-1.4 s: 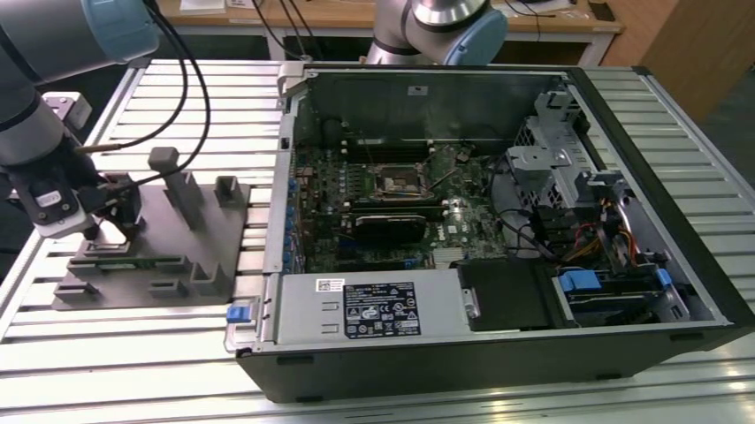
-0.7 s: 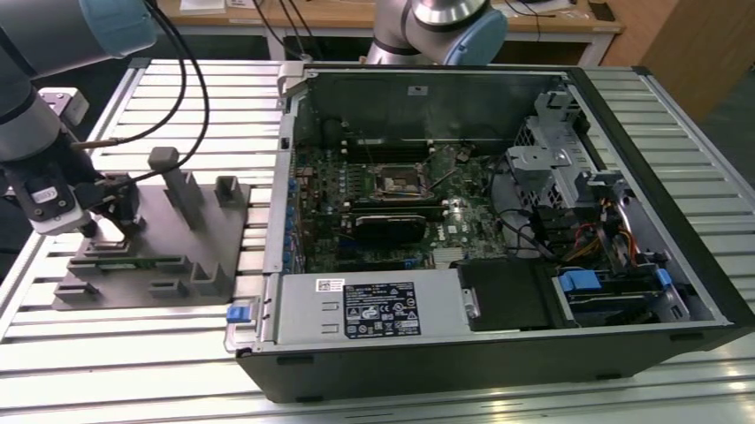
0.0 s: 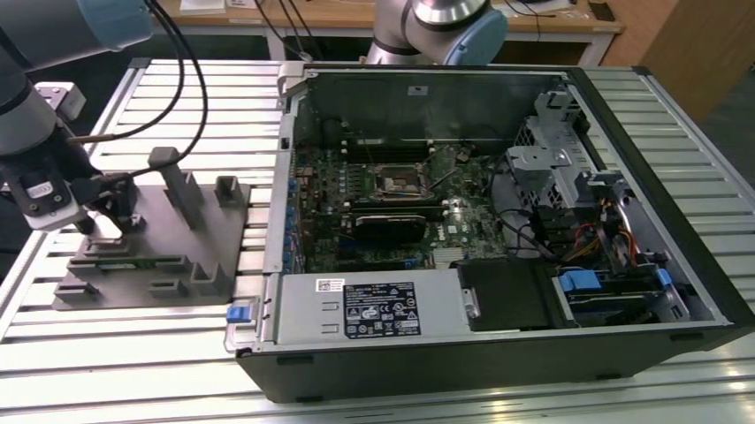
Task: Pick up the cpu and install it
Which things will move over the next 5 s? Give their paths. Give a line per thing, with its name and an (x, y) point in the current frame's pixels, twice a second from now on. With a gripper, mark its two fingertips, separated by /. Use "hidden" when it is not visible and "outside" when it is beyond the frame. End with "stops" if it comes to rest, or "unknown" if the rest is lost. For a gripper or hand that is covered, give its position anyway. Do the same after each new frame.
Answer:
square silver CPU: (107, 228) (104, 226) (102, 223) (100, 221) (98, 219) (95, 217) (93, 214) (91, 211) (88, 208) (85, 205) (83, 202)
gripper: (130, 232)/(98, 232) (129, 230)/(96, 231) (127, 228)/(94, 229) (126, 226)/(92, 226) (124, 224)/(90, 224) (122, 221)/(88, 222) (120, 219)/(86, 220) (118, 217)/(84, 217) (116, 214)/(81, 214) (114, 211)/(79, 211) (111, 207)/(76, 208)

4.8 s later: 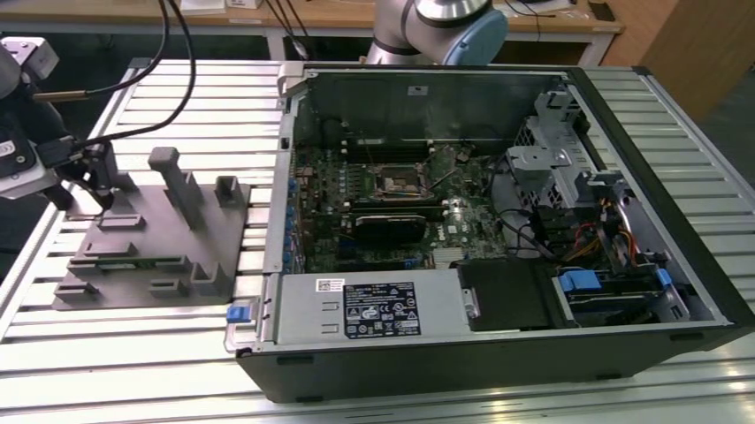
square silver CPU: (84, 204) (81, 201) (78, 197) (75, 194) (72, 191) (69, 188) (66, 185) (63, 182) (60, 180) (57, 177) (54, 174)
gripper: (112, 209)/(77, 209) (109, 205)/(74, 206) (107, 202)/(71, 203) (104, 199)/(68, 199) (102, 196)/(65, 196) (99, 192)/(62, 193) (97, 189)/(59, 190) (95, 187)/(57, 188) (93, 184)/(55, 185) (91, 182)/(52, 182) (88, 178)/(49, 179)

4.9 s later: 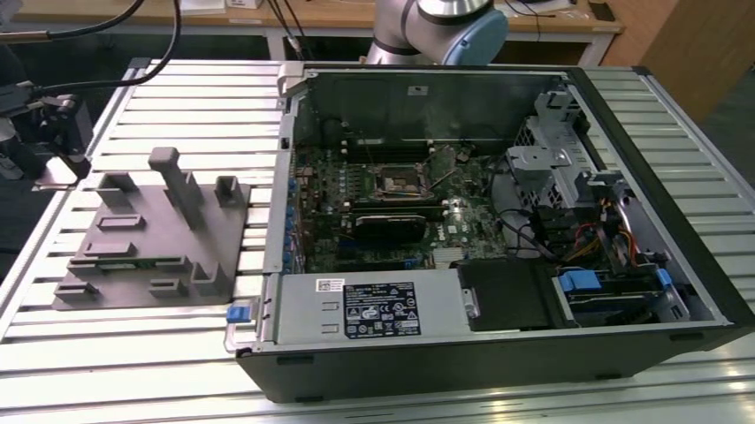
square silver CPU: (54, 174) (51, 171) (48, 168) (45, 165) (41, 160) (38, 155) (34, 151) (30, 146) (25, 139) (21, 133) (17, 127)
gripper: (89, 179)/(50, 179) (87, 176)/(47, 177) (84, 173)/(44, 173) (82, 170)/(42, 170) (79, 166)/(39, 167) (76, 162)/(35, 163) (72, 157)/(31, 158) (68, 152)/(26, 153) (64, 146)/(21, 146) (59, 140)/(16, 140) (55, 135)/(11, 135)

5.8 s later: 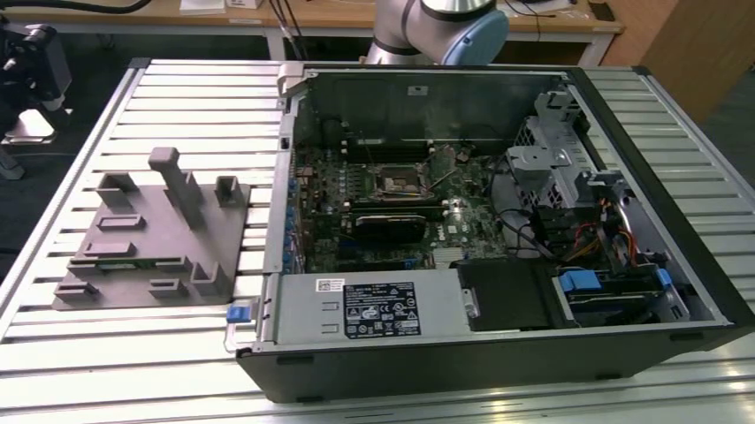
square silver CPU: (30, 127) (42, 127) (55, 127) (67, 126) (80, 126) (93, 126) (106, 126) (119, 125) (132, 125) (147, 125) (162, 125)
gripper: (68, 134)/(24, 134) (80, 134)/(36, 134) (91, 134)/(48, 134) (103, 134)/(60, 134) (114, 133)/(71, 133) (126, 133)/(83, 133) (139, 133)/(97, 133) (150, 133)/(108, 133) (163, 133)/(120, 133) (178, 133)/(136, 133) (191, 133)/(150, 133)

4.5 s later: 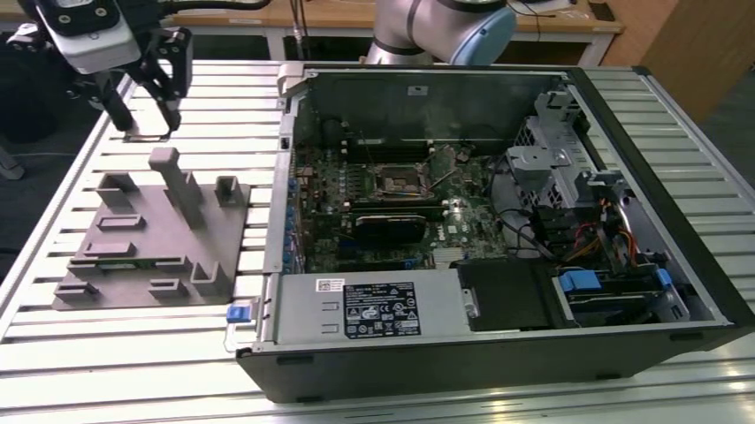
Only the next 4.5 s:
square silver CPU: (147, 125) (162, 125) (175, 125) (189, 125) (201, 125) (213, 125) (225, 125) (237, 125) (250, 125) (260, 125)
gripper: (178, 133)/(136, 133) (191, 133)/(150, 133) (205, 132)/(164, 133) (218, 132)/(176, 132) (230, 132)/(189, 132) (242, 132)/(201, 132) (253, 132)/(212, 132) (263, 132)/(223, 132) (275, 132)/(234, 132) (288, 132)/(247, 132)

